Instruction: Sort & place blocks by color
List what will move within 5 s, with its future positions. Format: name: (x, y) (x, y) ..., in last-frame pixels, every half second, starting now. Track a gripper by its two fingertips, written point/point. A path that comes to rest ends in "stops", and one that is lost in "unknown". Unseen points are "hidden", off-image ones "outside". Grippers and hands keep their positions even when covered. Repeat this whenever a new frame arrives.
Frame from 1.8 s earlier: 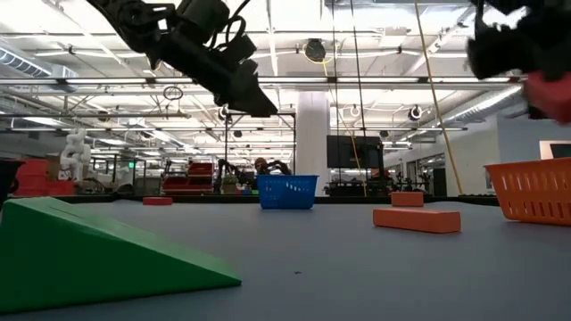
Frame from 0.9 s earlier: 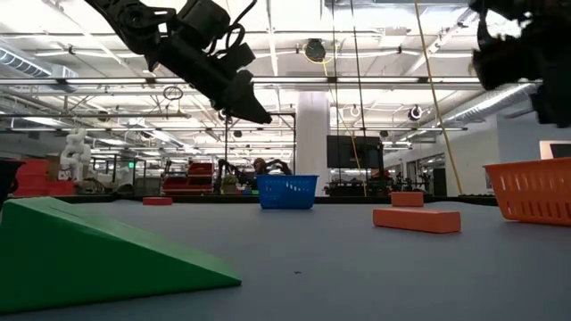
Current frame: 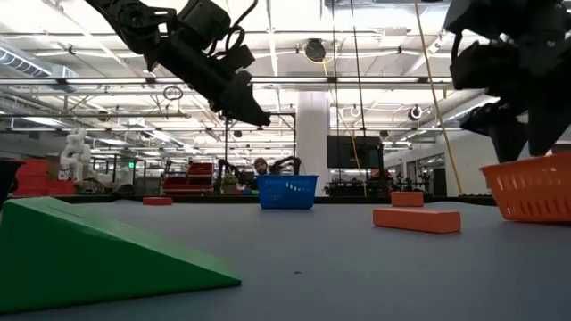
orange block: (407, 199) (407, 199) (407, 199) (407, 199) (407, 199) (407, 199) (407, 199) (407, 199) (407, 199) (407, 198) (385, 170)
robot's left gripper: (263, 123)/(270, 122) (263, 124)/(270, 123) (262, 124)/(269, 123) (262, 125)/(269, 124) (263, 124)/(270, 123) (264, 123)/(271, 122) (274, 92)/(278, 85) (268, 76)/(272, 70) (262, 87)/(266, 81) (261, 90)/(265, 85) (260, 92)/(264, 87)
robot's right gripper: (539, 143)/(512, 155) (535, 150)/(507, 160) (531, 163)/(506, 170) (520, 173)/(504, 176) (499, 163)/(488, 167) (426, 79)/(422, 97) (355, 48)/(358, 61) (376, 133)/(384, 131) (406, 178)/(408, 174) (405, 196)/(405, 192) (412, 203)/(411, 200)

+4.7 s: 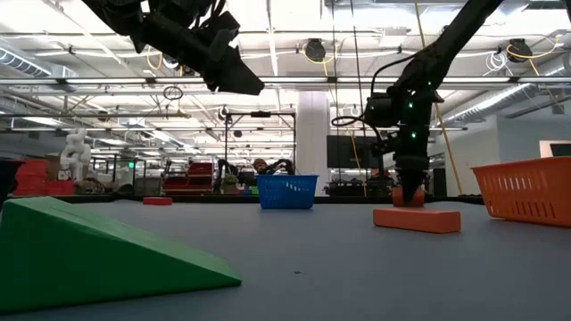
orange block: (408, 197) (371, 152) (333, 108) (296, 63) (288, 73) (283, 70) (283, 71) (263, 93) (220, 112) (124, 92) (23, 120)
robot's left gripper: (260, 92)/(264, 87) (260, 93)/(264, 87) (261, 90)/(264, 86) (272, 76)/(273, 72) (277, 70)/(277, 66) (278, 68)/(278, 63) (277, 68)/(278, 65) (265, 94)/(266, 93) (223, 116)/(225, 115) (132, 88)/(129, 75) outside
robot's right gripper: (408, 201)/(408, 196) (413, 200)/(412, 197) (339, 114)/(341, 117) (295, 64)/(296, 69) (282, 77)/(284, 82) (277, 66)/(279, 71) (278, 66)/(279, 72) (288, 96)/(295, 106) (302, 114)/(308, 121) (304, 119)/(310, 124) (304, 119)/(310, 124)

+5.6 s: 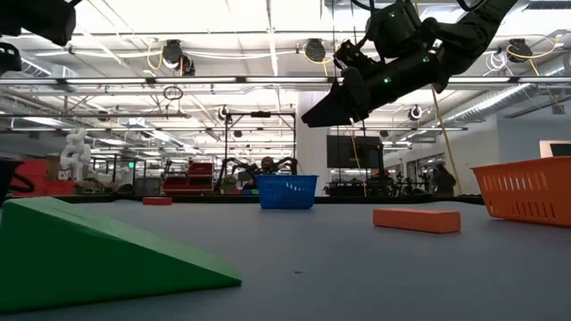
red block: (157, 201) (157, 201) (157, 201) (157, 201) (157, 201) (157, 201) (157, 201) (157, 201) (157, 201) (156, 199) (174, 169)
robot's left gripper: outside (78, 97)/(69, 62) (177, 79)/(181, 66) (179, 147)/(188, 145) (167, 156)/(177, 156) (153, 178)/(149, 182) (163, 184)/(150, 186) (160, 190)/(144, 191) (159, 199)/(141, 201) (156, 199)/(145, 200) (172, 171)/(165, 175)
robot's right gripper: (304, 118)/(310, 124) (304, 118)/(310, 123) (305, 120)/(312, 124) (300, 107)/(308, 113) (302, 110)/(310, 114) stops

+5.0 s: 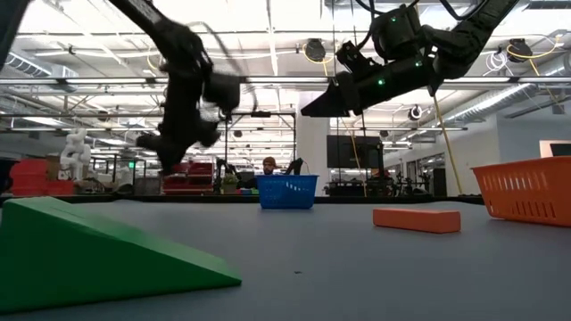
red block: (174, 169) (241, 95) (263, 92) (283, 78) (288, 72) (289, 70) (290, 67) (318, 73) (379, 86) (462, 108) (557, 135)
robot's left gripper: (172, 171)/(165, 175) (239, 101)/(239, 99) (266, 98)/(267, 94) (288, 85)/(289, 79) (292, 76)/(294, 69) (294, 70)/(296, 63) (293, 74)/(295, 67) (281, 98)/(283, 89) (262, 113)/(263, 109) (265, 110)/(265, 106) (266, 106)/(266, 102)
robot's right gripper: (303, 113)/(311, 115) (300, 103)/(308, 109) (292, 59)/(295, 73) (290, 49)/(293, 68) (285, 28)/(285, 50) (281, 44)/(282, 62) (282, 55)/(283, 60) (283, 58)/(284, 61) (325, 64)/(322, 71) (429, 94)/(427, 106) (558, 125)/(559, 134)

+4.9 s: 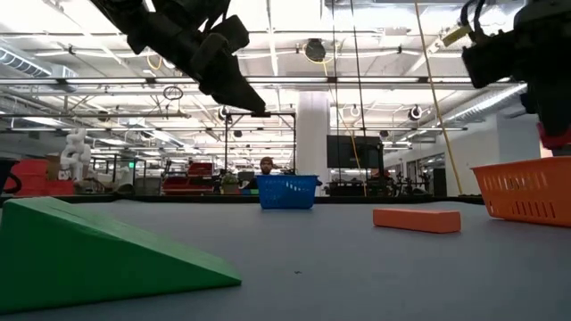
flat orange block: (417, 220) (417, 220) (417, 220) (417, 220) (417, 220) (416, 220) (415, 219) (409, 210) (368, 158) (328, 105) (293, 59)
robot's left gripper: (264, 111)/(263, 106) (264, 107)/(263, 101) (261, 105)/(258, 98) (263, 101)/(260, 92) (263, 100)/(262, 89) (258, 106)/(257, 95) (251, 114)/(250, 104) (249, 116)/(248, 106) (257, 107)/(253, 98) (273, 72)/(264, 66) (275, 74)/(270, 69)
robot's right gripper: (544, 122)/(545, 133) (552, 121)/(555, 139) (505, 79)/(497, 120) (445, 83)/(428, 128) (435, 142)/(422, 175) (429, 187)/(414, 197) (410, 165)/(403, 171) (424, 222)/(418, 217) (417, 215)/(410, 211) (312, 82)/(314, 81) (294, 59)/(296, 61)

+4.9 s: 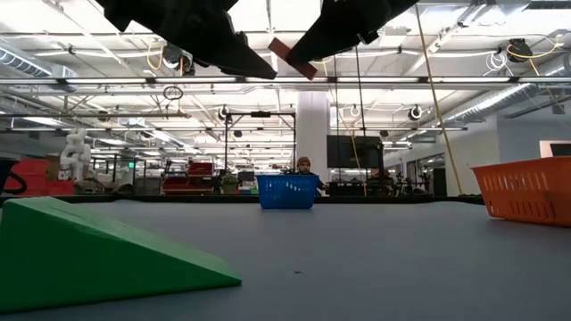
flat orange block: (293, 59) (294, 63) (295, 66) (294, 70) (292, 73) (289, 76) (291, 80) (295, 86) (294, 85) (228, 79) (146, 71)
robot's left gripper: (275, 75)/(269, 70) (279, 62)/(273, 55) (277, 63)/(270, 56) (278, 63)/(274, 55) (281, 65)/(278, 53) (284, 79)/(280, 70) (292, 76)/(289, 71) (291, 73)/(288, 66) (288, 76)/(287, 73) (280, 77)/(279, 75) (176, 62)/(174, 52)
robot's right gripper: (294, 60)/(297, 61) (295, 64)/(297, 65) (297, 71)/(299, 72) (293, 79)/(296, 79) (290, 78)/(292, 78) (289, 77)/(292, 78) (290, 77)/(293, 78) (297, 88)/(300, 88) (294, 85)/(297, 85) (291, 81)/(296, 83) (291, 85)/(300, 86)

